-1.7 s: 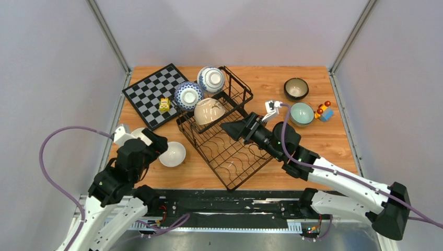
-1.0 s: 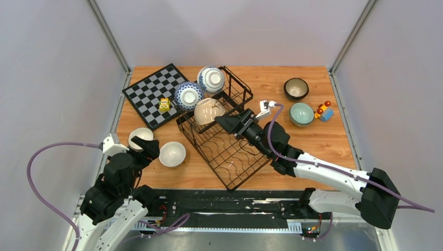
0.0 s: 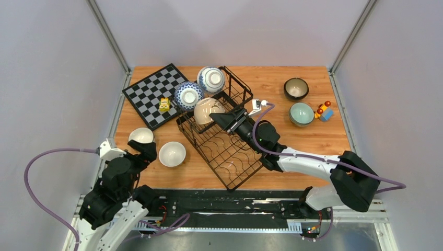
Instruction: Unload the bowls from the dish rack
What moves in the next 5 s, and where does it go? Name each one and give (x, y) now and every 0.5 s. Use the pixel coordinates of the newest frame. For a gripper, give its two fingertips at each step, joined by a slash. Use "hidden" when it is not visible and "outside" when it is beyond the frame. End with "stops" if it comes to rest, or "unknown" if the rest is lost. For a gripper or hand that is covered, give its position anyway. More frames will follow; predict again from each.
beige bowl: (208, 111) (206, 109) (204, 108) (202, 105) (205, 107) (223, 140) (232, 163) (233, 160) stops
blue zigzag bowl with red interior: (188, 95) (189, 95) (189, 94) (189, 94) (189, 94) (189, 95) (189, 96) (195, 101) (199, 104) stops
robot's left gripper: (138, 154)/(153, 142) (138, 155)/(153, 143) (137, 155)/(152, 144) (135, 155)/(149, 143) (126, 140)/(144, 129) (147, 113)/(165, 113) (171, 129)/(189, 138) (179, 147)/(195, 157) (168, 148)/(186, 153) (157, 151)/(175, 150) (164, 157)/(179, 154)
robot's right gripper: (210, 113)/(213, 115) (208, 112)/(209, 113) (204, 111)/(204, 111) (203, 107)/(203, 107) (207, 106)/(207, 105) (218, 163)/(218, 162) (228, 175)/(228, 175) (218, 176)/(218, 176) (238, 155)/(243, 148) (240, 149)/(251, 144) (242, 155)/(248, 153)

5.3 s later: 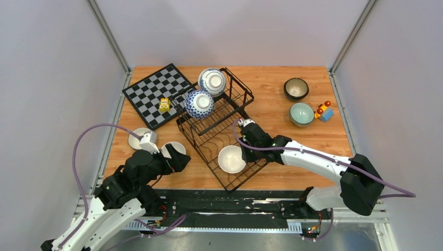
beige bowl: (232, 159) (234, 166) (220, 165) (210, 161) (201, 160) (192, 159) (181, 157) (171, 154) (174, 151) stops
robot's left gripper: (173, 159)/(189, 156) (177, 158)/(193, 156) (186, 159)/(203, 160) (186, 158)/(202, 160) (191, 159)/(194, 160) (181, 158)/(182, 158) (160, 156)/(160, 156) (157, 159)/(157, 159) (162, 156)/(162, 156) (158, 158)/(167, 152) (156, 154)/(166, 147)
robot's right gripper: (243, 157)/(245, 157) (245, 160)/(245, 160) (230, 156)/(231, 156) (222, 153)/(223, 153) (213, 151)/(214, 150) (200, 151)/(207, 147) (236, 156)/(250, 147) (252, 162)/(265, 156) (252, 165)/(266, 160) (253, 170)/(268, 166) (254, 169)/(269, 168)

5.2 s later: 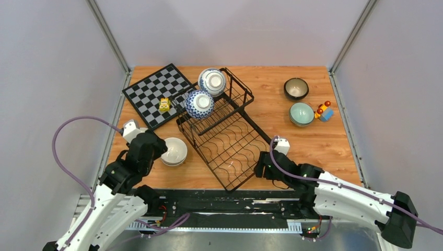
blue floral bowl: (212, 82) (206, 83) (204, 83) (202, 83) (199, 82) (195, 80) stops
black wire dish rack: (228, 129) (225, 130) (224, 129) (223, 128) (222, 126) (223, 120) (227, 114) (229, 110) stops
robot's left gripper: (153, 147)/(163, 141) (153, 144)/(164, 138) (156, 138)/(166, 133) (158, 136)/(168, 131) (158, 136)/(168, 131) (156, 131)/(167, 126) (158, 111)/(174, 105) (165, 89)/(181, 81) (176, 77)/(184, 67) (182, 76)/(186, 68) (186, 76)/(187, 70)
robot's right gripper: (255, 168)/(267, 169) (261, 160)/(265, 161) (263, 151)/(272, 153) (267, 154)/(269, 155) (273, 140)/(273, 141) (274, 128)/(274, 128) (276, 114)/(276, 114) (275, 107)/(278, 107) (272, 100)/(282, 103) (260, 124)/(269, 126) (263, 123)/(272, 124)

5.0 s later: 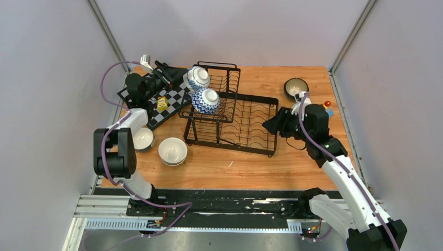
blue floral bowl: (197, 78) (199, 77) (201, 77) (202, 76) (204, 73) (205, 62) (208, 59) (217, 71) (208, 114) (218, 140) (221, 147)
robot's left gripper: (187, 77)/(187, 70) (191, 77)/(190, 72) (195, 76)/(194, 74) (196, 73)/(196, 73) (195, 69)/(195, 69) (197, 58)/(197, 58) (198, 51)/(198, 51) (211, 77)/(211, 77) (214, 133)/(214, 133) (222, 158)/(222, 158) (223, 165)/(223, 165)
robot's right gripper: (263, 124)/(272, 125) (263, 126)/(272, 127) (263, 127)/(272, 128) (264, 128)/(273, 129) (264, 129)/(273, 130) (265, 129)/(274, 130) (266, 126)/(275, 127) (272, 112)/(281, 111) (271, 118)/(283, 112) (258, 134)/(270, 126) (233, 136)/(245, 127)

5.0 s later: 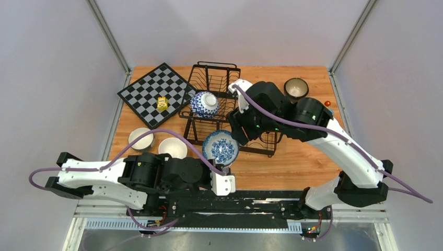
blue floral bowl: (221, 148) (224, 154) (226, 157) (247, 150) (282, 138) (295, 155) (299, 152) stops
robot's left gripper: (224, 166)/(224, 166) (224, 172)/(224, 172) (225, 175)/(225, 175) (223, 152)/(225, 181) (205, 136)/(219, 163) (182, 119)/(207, 135) (161, 116)/(187, 125) (168, 118)/(194, 127) (170, 93)/(196, 96) (175, 86)/(195, 86) (189, 90)/(202, 84)
robot's right gripper: (232, 136)/(243, 127) (232, 141)/(240, 134) (235, 149)/(237, 148) (245, 143)/(245, 143) (298, 135)/(298, 135) (307, 163)/(307, 163) (310, 161)/(310, 161) (303, 158)/(311, 165) (285, 116)/(297, 121) (228, 98)/(242, 97) (208, 95)/(222, 94)

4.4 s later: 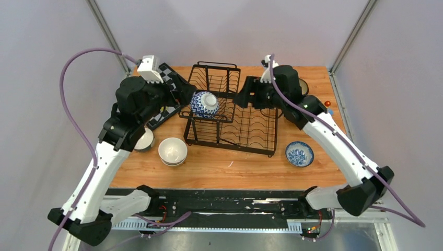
blue zigzag bowl with red interior: (204, 105) (204, 105) (202, 105) (200, 105) (199, 104) (199, 102) (200, 101) (202, 92) (211, 79) (232, 78) (240, 132)
robot's left gripper: (175, 86)/(195, 86) (188, 89)/(201, 83) (187, 97)/(201, 90) (184, 101)/(199, 94) (189, 101)/(200, 95) (195, 101)/(200, 98) (199, 98)/(201, 97) (204, 87)/(204, 87) (212, 71)/(212, 71) (234, 79)/(234, 80) (246, 153)/(246, 153)
robot's right gripper: (233, 100)/(247, 100) (209, 95)/(223, 94) (204, 95)/(217, 95) (201, 97)/(212, 98) (199, 97)/(209, 98) (199, 97)/(208, 98) (202, 97)/(211, 98) (219, 90)/(229, 90) (238, 109)/(247, 104) (282, 121)/(296, 113) (279, 130)/(292, 122)

